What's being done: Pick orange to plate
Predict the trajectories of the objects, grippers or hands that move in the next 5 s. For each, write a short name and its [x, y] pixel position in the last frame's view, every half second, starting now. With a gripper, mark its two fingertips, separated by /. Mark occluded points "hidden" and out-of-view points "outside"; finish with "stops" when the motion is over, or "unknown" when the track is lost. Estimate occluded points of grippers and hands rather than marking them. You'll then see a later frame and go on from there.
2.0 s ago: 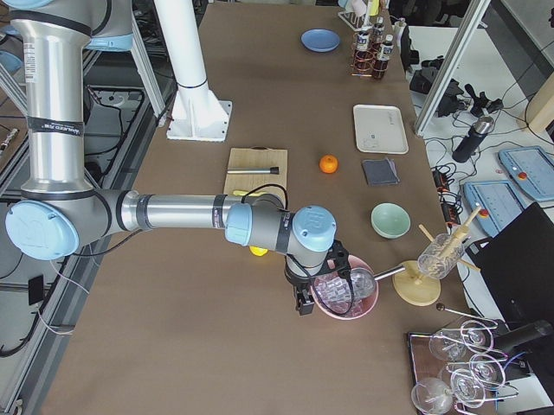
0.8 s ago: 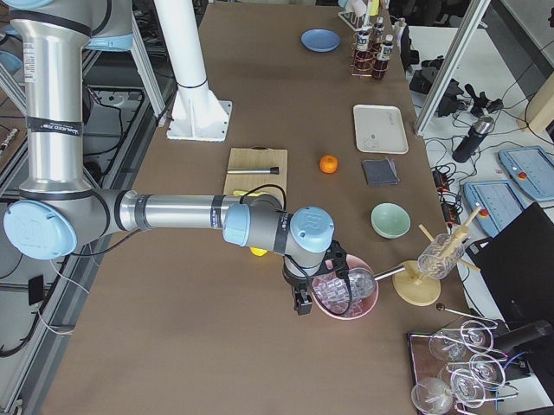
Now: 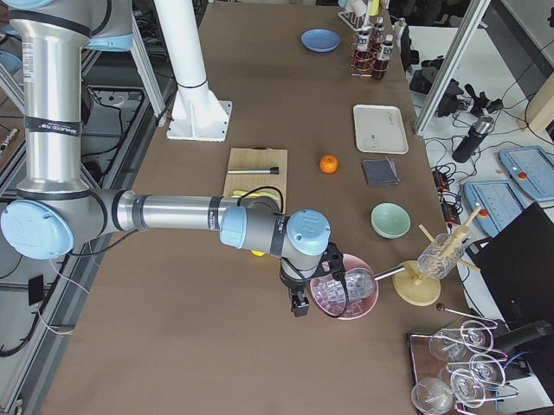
right gripper: [301, 315]/[300, 300] [301, 315]/[300, 300] [303, 312]/[302, 297] [302, 310]/[302, 295] [302, 309]/[301, 294] [301, 309]/[300, 294] [300, 309]/[299, 294] [301, 299]/[300, 285] [306, 268]/[305, 255] [311, 238]/[310, 226] [314, 209]/[313, 198]

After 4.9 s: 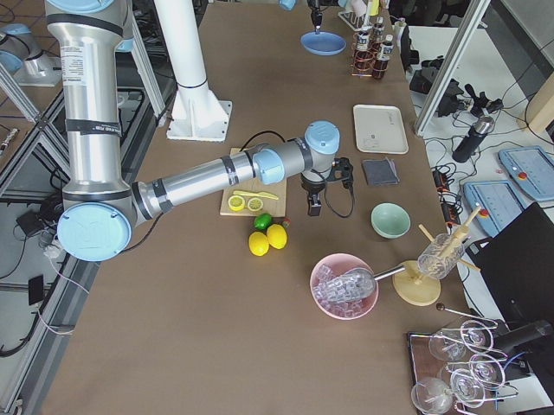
orange fruit: hidden hidden [328, 163] [328, 163] [328, 163] [328, 163] [328, 163] [323, 142] [306, 126] [279, 118] [274, 117]
blue plate: [323, 43] [310, 70] [297, 96] [284, 111] [280, 117] stops
right gripper: [314, 214]/[313, 203] [312, 192]/[311, 181] [310, 170]/[309, 160] [319, 168]/[318, 158] [327, 170]/[325, 160] [331, 170]/[329, 160] [335, 170]/[333, 161] [329, 148]/[327, 140] [311, 132]/[310, 123] [281, 123]/[281, 114] [280, 122]/[280, 113]
left gripper: [318, 35]/[318, 33] [305, 60]/[305, 58] [292, 85]/[291, 83] [280, 98]/[279, 97] [276, 103]/[276, 101] [276, 104]/[275, 102] [276, 105]/[275, 103] [282, 97]/[281, 93] [292, 85]/[291, 80] [306, 71]/[305, 66] [309, 65]/[308, 60]

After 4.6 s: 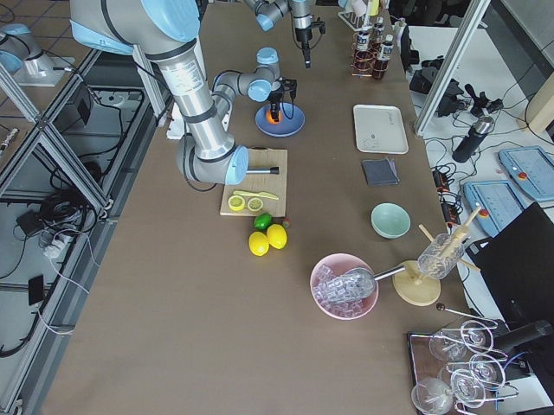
right gripper: [275, 121]/[275, 112] [281, 122]/[281, 113] [287, 122]/[286, 113] [295, 154]/[294, 144] [304, 219]/[303, 207] [313, 284]/[312, 269] [315, 304]/[313, 289] [313, 306]/[311, 292] [311, 309]/[309, 294] stops

